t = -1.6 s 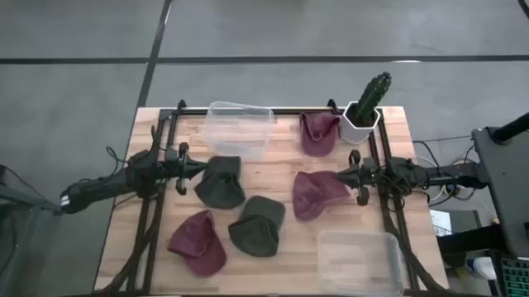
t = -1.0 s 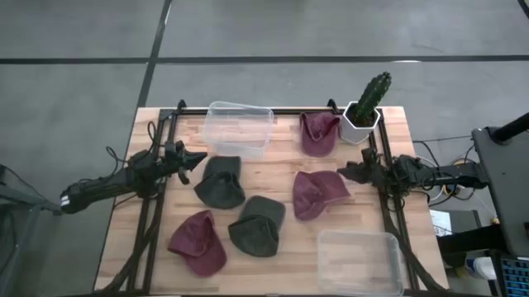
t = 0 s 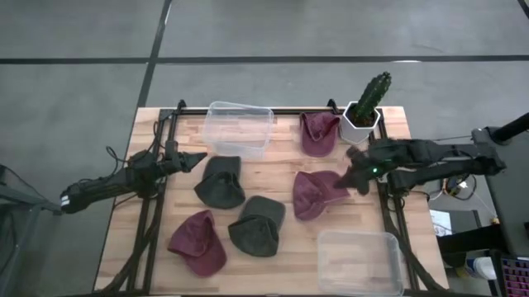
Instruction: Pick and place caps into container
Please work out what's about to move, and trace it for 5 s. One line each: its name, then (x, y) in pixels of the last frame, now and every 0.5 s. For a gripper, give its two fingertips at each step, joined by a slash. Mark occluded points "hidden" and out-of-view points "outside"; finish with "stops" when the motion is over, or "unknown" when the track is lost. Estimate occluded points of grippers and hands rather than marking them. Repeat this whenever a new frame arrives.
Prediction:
maroon cap: (318, 194) (318, 194) (318, 194) (318, 194) (303, 174) (294, 158) (286, 141) (254, 109) (224, 101) (231, 111) (234, 121)
robot's right gripper: (333, 189)/(333, 189) (335, 202)/(334, 193) (339, 207)/(338, 197) (336, 202)/(336, 198) (325, 190)/(325, 189) (311, 163)/(311, 163) (308, 163)/(308, 163) (273, 137)/(273, 136) (242, 127)/(242, 127) (247, 133)/(248, 133) (245, 136)/(248, 131)

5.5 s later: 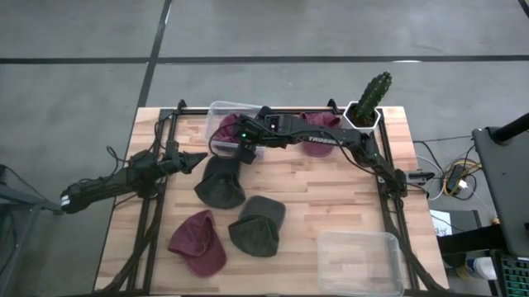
robot's right gripper: (243, 140)/(251, 127) (274, 163)/(280, 151) (265, 164)/(265, 164) (231, 164)/(231, 164) (205, 161)/(205, 161) (249, 155)/(249, 155) (291, 148)/(291, 148) (309, 155)/(309, 155) (314, 155)/(316, 159) (318, 153)/(323, 159) (332, 147)/(339, 154)

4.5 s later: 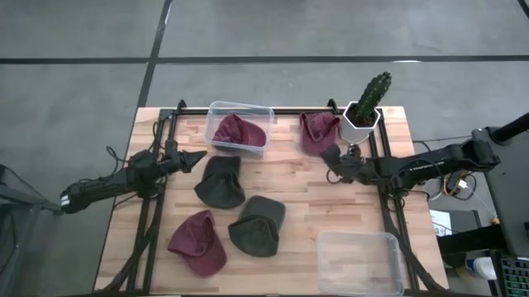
maroon cap: (319, 133) (319, 133) (319, 133) (319, 133) (317, 130) (306, 119) (288, 110) (267, 101) (242, 119) (239, 123) (239, 125)
robot's right gripper: (318, 153)/(323, 159) (332, 147)/(339, 154) (326, 146)/(332, 153) (324, 143)/(330, 150) (320, 144)/(322, 147) (313, 132)/(313, 132) (311, 109)/(311, 109) (288, 111)/(288, 111) (260, 114)/(260, 114) (254, 116)/(254, 116) (253, 117)/(257, 111)

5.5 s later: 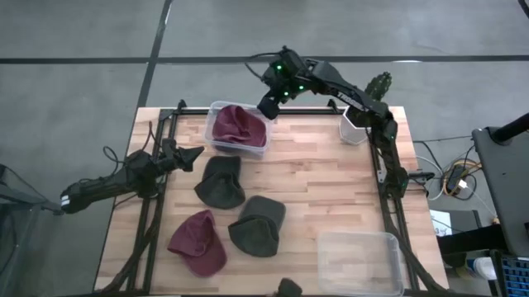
dark green cap: (258, 227) (258, 227) (258, 227) (258, 227) (257, 227) (255, 226) (256, 220) (257, 213) (261, 214) (267, 224) (269, 229)
robot's left gripper: (206, 150)/(206, 150) (206, 150)/(206, 150) (206, 150)/(206, 150) (207, 151)/(207, 151) (207, 151)/(207, 151) (207, 151)/(207, 151) (207, 151)/(207, 151) (204, 148)/(204, 148) (204, 153)/(203, 152) (220, 155)/(218, 152) (241, 168)/(242, 166)
robot's right gripper: (257, 108)/(264, 98) (268, 147)/(272, 139) (277, 190)/(282, 180) (283, 207)/(291, 200) (279, 211)/(287, 206) (271, 214)/(277, 212) (270, 211)/(270, 211) (266, 196)/(266, 196) (280, 199)/(281, 199) (283, 204)/(283, 204) (284, 205)/(284, 205)

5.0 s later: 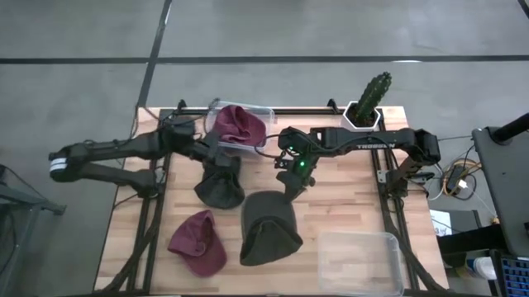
dark green cap: (269, 229) (271, 230) (273, 233) (274, 239) (270, 236) (267, 236) (269, 223) (289, 222) (321, 232) (352, 243) (363, 245)
robot's left gripper: (241, 168)/(242, 166) (251, 190)/(253, 189) (253, 199)/(255, 197) (253, 201)/(256, 199) (253, 205)/(255, 204) (254, 207)/(254, 207) (250, 200)/(250, 199) (254, 189)/(254, 189) (277, 208)/(277, 208) (323, 234)/(323, 233) (334, 241)/(334, 241)
robot's right gripper: (284, 205)/(284, 205) (284, 206)/(284, 206) (285, 207)/(285, 207) (287, 212)/(287, 212) (282, 211)/(282, 211) (279, 210)/(279, 210) (290, 205)/(291, 204) (318, 170)/(316, 169) (339, 145)/(336, 142) (373, 142)/(369, 138) (401, 134)/(396, 129)

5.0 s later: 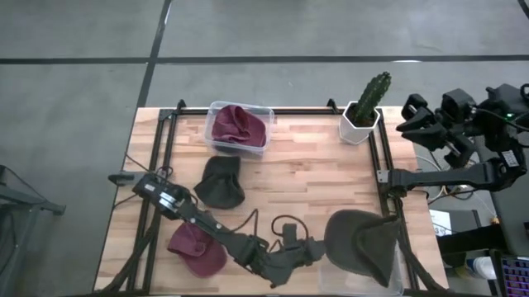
dark green cap: (363, 245) (357, 257) (357, 257) (351, 256) (349, 260) stops
robot's left gripper: (334, 241)/(334, 241) (331, 253)/(331, 253) (332, 251)/(332, 251) (334, 260)/(338, 256) (332, 269)/(338, 266) (335, 284)/(341, 281) (338, 268)/(344, 267) (334, 268)/(341, 269) (288, 217)/(297, 218) (243, 203)/(251, 202) (204, 177)/(211, 175)
robot's right gripper: (401, 134)/(396, 129) (412, 134)/(408, 130) (411, 134)/(408, 130) (411, 134)/(408, 130) (411, 134)/(408, 130) (411, 134)/(407, 130) (401, 141)/(398, 138) (399, 143)/(396, 140) (396, 146)/(393, 142) (396, 146)/(393, 143) (389, 140)/(387, 136)

